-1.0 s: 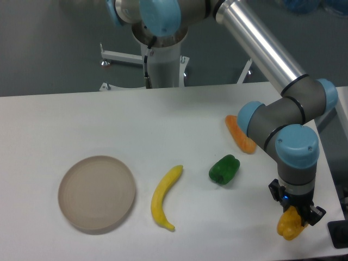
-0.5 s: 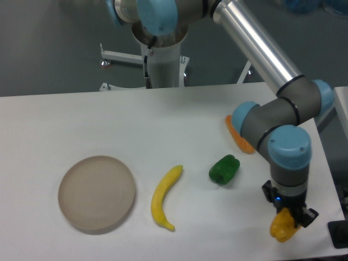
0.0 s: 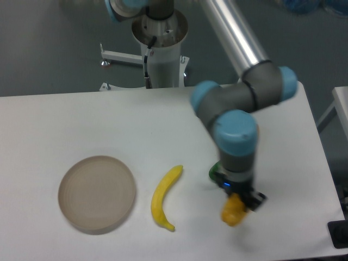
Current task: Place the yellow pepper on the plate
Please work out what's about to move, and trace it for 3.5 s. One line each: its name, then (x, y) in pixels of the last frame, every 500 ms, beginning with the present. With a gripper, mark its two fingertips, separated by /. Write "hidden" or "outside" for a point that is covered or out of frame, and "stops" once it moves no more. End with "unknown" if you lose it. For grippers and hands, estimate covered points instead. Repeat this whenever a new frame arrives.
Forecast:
yellow pepper: (235, 210) (161, 188) (113, 181) (99, 182) stops
gripper: (251, 210)/(240, 202) (168, 182)/(157, 176) (117, 174)/(107, 169) (106, 178)/(95, 173) (105, 178)/(94, 173) (108, 181)/(85, 170) (126, 181)/(100, 170) (179, 182)/(153, 167)

